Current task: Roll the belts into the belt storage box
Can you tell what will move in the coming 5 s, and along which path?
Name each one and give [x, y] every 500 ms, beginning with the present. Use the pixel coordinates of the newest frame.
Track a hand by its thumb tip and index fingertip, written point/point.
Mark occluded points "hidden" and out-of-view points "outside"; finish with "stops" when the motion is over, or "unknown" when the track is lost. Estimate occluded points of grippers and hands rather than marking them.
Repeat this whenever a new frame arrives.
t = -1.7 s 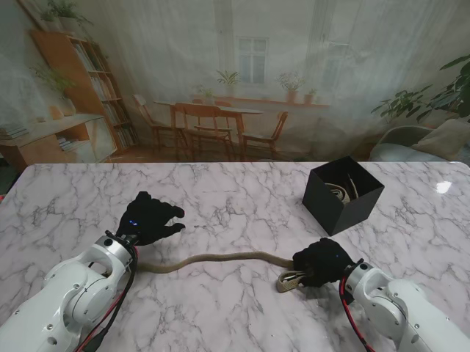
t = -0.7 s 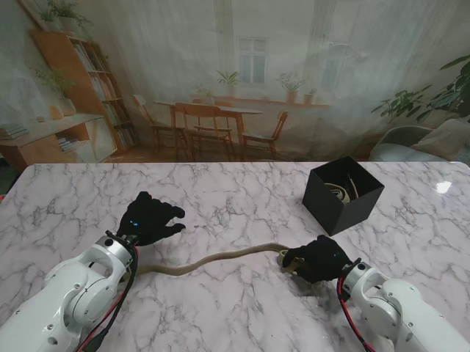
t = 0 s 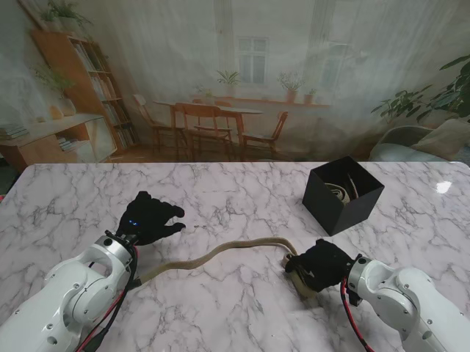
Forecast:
khaki woven belt: [244, 260] [245, 261] [246, 263] [262, 270] [271, 274] [273, 274] [270, 274] [258, 269] [251, 270] [248, 269] [248, 267]
left hand: [184, 226]/[182, 216] [184, 226]/[182, 216] [184, 226]/[182, 216] [184, 226]/[182, 216] [198, 239]/[202, 220] [219, 259]/[230, 229] [206, 267]/[212, 254] [187, 263]/[193, 251] [172, 267]/[177, 256] [166, 270]/[166, 259] [157, 260]/[156, 248]
right hand: [303, 277]/[287, 269] [305, 279]/[288, 273] [303, 285]/[289, 276] [299, 287]/[291, 271] [296, 287]/[291, 267] [296, 287]/[290, 266] [297, 286]/[292, 267] [299, 284]/[293, 264] [298, 284]/[293, 264] [297, 283]/[292, 262] [294, 279]/[281, 259]

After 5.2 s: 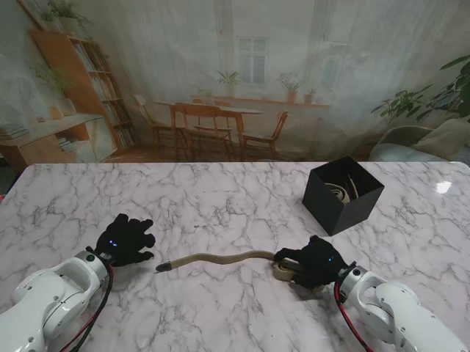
khaki woven belt: [248, 265] [249, 265] [252, 265] [259, 262] [262, 263] [263, 263] [260, 265] [258, 269] [259, 275] [263, 271] [266, 268]
left hand: [153, 256]/[153, 243] [154, 253]/[155, 240] [156, 251]/[156, 238] [160, 251]/[161, 237] [172, 245]/[173, 232] [175, 244]/[175, 230] [175, 244]/[176, 231] stops
right hand: [293, 278]/[275, 258] [290, 275]/[274, 268] [289, 272]/[277, 273] [284, 278]/[280, 270] [291, 282]/[277, 271] [296, 284]/[276, 271] [296, 286]/[277, 278] [295, 290]/[278, 280] [290, 288]/[277, 274] [284, 283]/[265, 263] [280, 279]/[262, 263]

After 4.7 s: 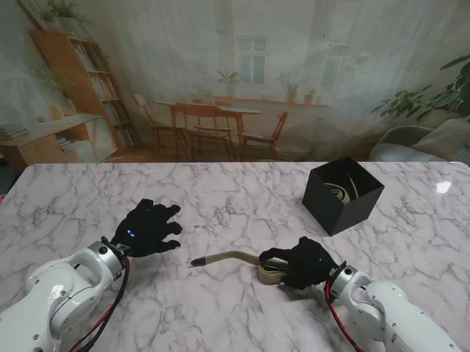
khaki woven belt: [265, 270] [267, 266] [269, 262] [279, 259] [284, 261] [286, 264] [287, 267] [285, 270] [283, 271] [282, 272] [284, 275]
right hand: [281, 281]/[261, 259] [280, 278]/[263, 266] [279, 275]/[265, 273] [281, 284]/[271, 274] [284, 286]/[273, 274] [288, 284]/[274, 274] [294, 285]/[275, 277] [296, 287]/[275, 282] [296, 289]/[277, 283] [292, 291]/[277, 280] [289, 294]/[282, 276]

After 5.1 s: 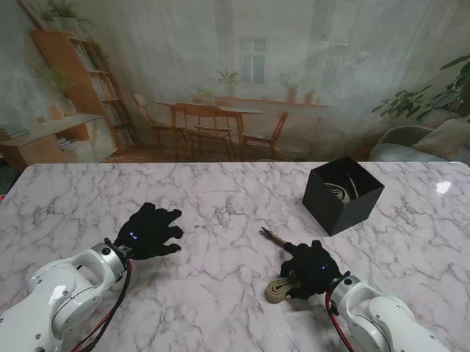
left hand: [180, 249]/[181, 235] [182, 249]/[182, 236] [182, 250]/[183, 236] [182, 250]/[183, 237] [182, 251]/[183, 237] [181, 251]/[182, 237] [183, 252]/[184, 238] [192, 257]/[197, 237] [197, 260]/[203, 237] [194, 259]/[201, 237] [191, 257]/[197, 236]
right hand: [289, 295]/[283, 275] [288, 292]/[287, 270] [286, 291]/[287, 269] [284, 292]/[285, 270] [282, 293]/[283, 271] [281, 296]/[280, 269] [279, 297]/[278, 269] [273, 293]/[274, 268] [274, 290]/[274, 263] [294, 277]/[300, 250] [315, 266]/[331, 245]

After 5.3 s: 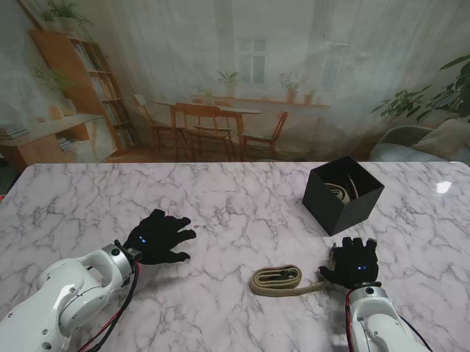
right hand: [320, 270]/[334, 249] [321, 265]/[325, 249] [308, 255]/[312, 243] [294, 254]/[296, 240] [282, 259]/[283, 245] [270, 259]/[278, 250] [270, 289]/[265, 256] [283, 309]/[267, 259] [280, 307]/[266, 263] [281, 296]/[267, 264] [280, 294]/[267, 261]

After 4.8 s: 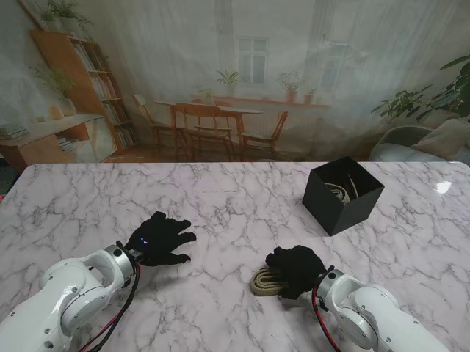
khaki woven belt: [275, 282] [275, 280] [279, 276] [299, 227] [327, 163] [335, 166] [339, 169] [339, 171] [338, 174] [338, 176] [339, 179]
left hand: [189, 259]/[195, 238] [189, 259]/[194, 238] [189, 257]/[194, 237] [189, 243]/[192, 224] [190, 242]/[191, 224] [191, 245]/[192, 226] [192, 247]/[193, 228] [193, 247]/[194, 229] [194, 247]/[195, 229] [194, 241]/[196, 221] [195, 234]/[197, 213]
right hand: [281, 295]/[267, 262] [279, 291]/[267, 260] [283, 286]/[275, 259] [303, 239]/[297, 211] [329, 176]/[324, 146] [338, 178]/[331, 149] [343, 179]/[335, 152] [342, 181]/[334, 155] [342, 183]/[333, 159] [330, 176]/[326, 151] [318, 169]/[319, 142]

